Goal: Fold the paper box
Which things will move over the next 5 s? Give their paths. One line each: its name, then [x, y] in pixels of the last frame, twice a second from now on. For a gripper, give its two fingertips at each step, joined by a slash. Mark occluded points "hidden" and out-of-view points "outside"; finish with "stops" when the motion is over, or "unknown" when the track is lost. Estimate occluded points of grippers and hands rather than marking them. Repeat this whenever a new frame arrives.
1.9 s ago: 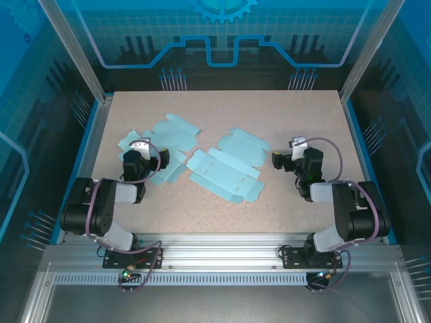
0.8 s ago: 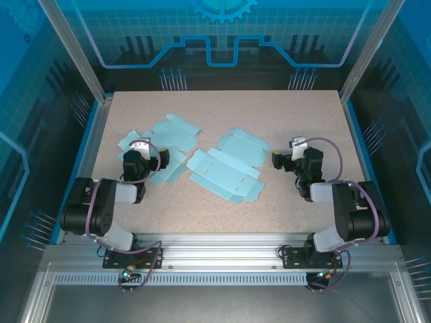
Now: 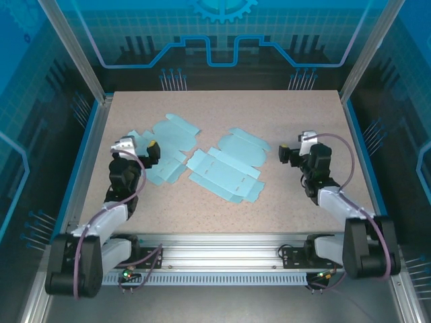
light blue paper box blank: [230, 166] [230, 166] [230, 166] [230, 166] [230, 166] [230, 166] [238, 169] [244, 170] [241, 160] [237, 165] [237, 162]
robot's left gripper: [129, 143]/[152, 141] [154, 151]/[172, 146] [183, 167]/[203, 164] [192, 179]/[212, 176] [183, 184]/[202, 177] [187, 185]/[202, 179] [198, 176]/[207, 173] [213, 168]/[213, 167] [216, 142]/[216, 142] [218, 138]/[218, 139] [221, 136]/[221, 137]
robot's right gripper: [284, 145]/[308, 143] [293, 155]/[318, 160] [287, 159]/[311, 166] [262, 139]/[283, 140] [247, 140]/[265, 141] [247, 147]/[263, 149] [251, 153]/[267, 156] [261, 164]/[279, 168] [264, 155]/[286, 155] [261, 150]/[281, 140] [246, 149]/[258, 137]

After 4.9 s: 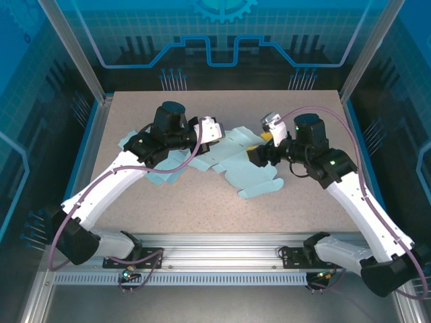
light blue paper box blank: [238, 160] [234, 168] [238, 164] [237, 164] [238, 163] [241, 161] [240, 160] stops
robot's left gripper: [221, 135]/[221, 135] [222, 139]/[222, 139] [202, 129]/[204, 139] [202, 131]/[206, 145] [206, 138]/[206, 139] [220, 133]/[220, 133] [223, 134]/[223, 134] [224, 136]/[224, 136] [225, 134]/[225, 135] [224, 135]/[224, 136] [211, 129]/[214, 136]
robot's right gripper: [248, 149]/[261, 137] [247, 143]/[248, 142] [250, 143]/[250, 143] [248, 143]/[249, 143] [250, 141]/[250, 140] [273, 141]/[286, 140] [278, 143]/[292, 147] [268, 137]/[278, 142] [253, 130]/[262, 138] [253, 130]/[254, 132] [255, 133]/[256, 134]

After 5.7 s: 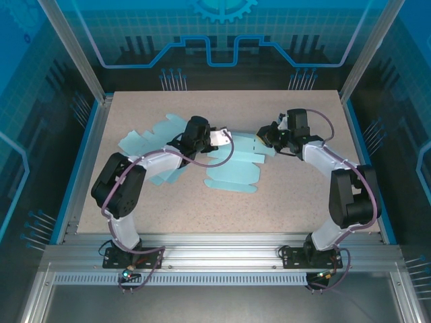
light blue paper box blank: [234, 158] [237, 159] [242, 158] [243, 156] [242, 159] [244, 166] [247, 168] [249, 169] stops
robot's left gripper: [216, 132]/[216, 132] [219, 134]/[219, 134] [223, 134]/[223, 135] [223, 134]/[223, 135] [223, 136]/[223, 137] [226, 143]/[226, 143] stops
robot's right gripper: [256, 135]/[257, 136] [259, 137]/[263, 141] [274, 127]/[286, 133] [258, 123]/[270, 127] [255, 135]/[267, 139] [254, 141]/[261, 145] [270, 151]/[282, 155] [275, 167]/[287, 171] [271, 165]/[281, 169] [268, 160]/[275, 162] [264, 160]/[269, 162]

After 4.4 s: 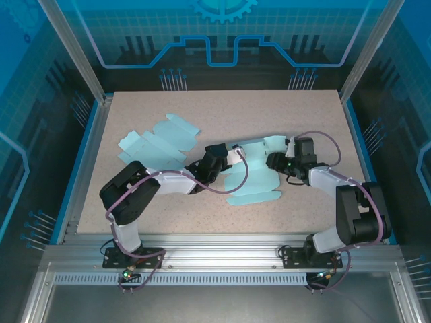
robot's left gripper: [224, 146]/[225, 147] [227, 144]/[227, 144] [226, 144]/[227, 144] [228, 140]/[228, 140] [228, 141]/[228, 141] [228, 142]/[228, 142] [227, 142]/[227, 142] [227, 142]/[227, 142] [227, 142]/[227, 142] [228, 142]/[228, 142] [224, 132]/[231, 146]
robot's right gripper: [268, 160]/[276, 163] [264, 159]/[269, 161] [267, 160]/[275, 163] [295, 147]/[304, 153] [290, 137]/[295, 143] [277, 142]/[282, 147] [269, 151]/[275, 155] [264, 159]/[272, 162] [260, 156]/[269, 158] [262, 155]/[267, 155] [268, 155]/[270, 155]

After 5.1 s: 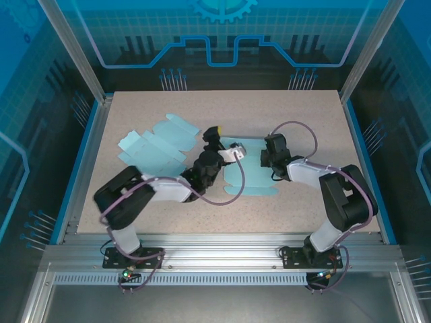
light blue paper box blank: [250, 165] [257, 170] [264, 174] stops
robot's left gripper: [220, 128]/[232, 145] [195, 129]/[220, 139] [202, 136]/[225, 139] [220, 144]/[240, 147] [224, 147]/[244, 150] [234, 148]/[254, 152] [226, 155]/[246, 159] [223, 168]/[237, 169] [238, 165]/[248, 165] [250, 162]/[257, 162] [241, 168]/[248, 171]
robot's right gripper: [269, 154]/[271, 154] [278, 152]/[279, 152] [288, 163]/[289, 163] stops

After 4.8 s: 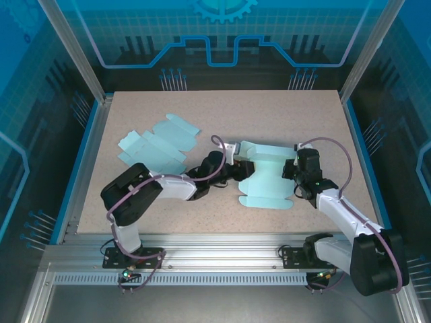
light blue paper box blank: [267, 174] [266, 174] [266, 174] [266, 174] [268, 176] [268, 177] [268, 176] [266, 174] [265, 171] [262, 166] [258, 161]
robot's left gripper: [248, 163]/[255, 165] [227, 161]/[236, 164] [208, 139]/[219, 141] [221, 142]/[231, 145] [230, 148]/[239, 152] [232, 158]/[241, 162] [244, 159]/[252, 166] [249, 153]/[257, 160] [251, 147]/[254, 149] [251, 134]/[253, 135] [247, 134]/[248, 134]

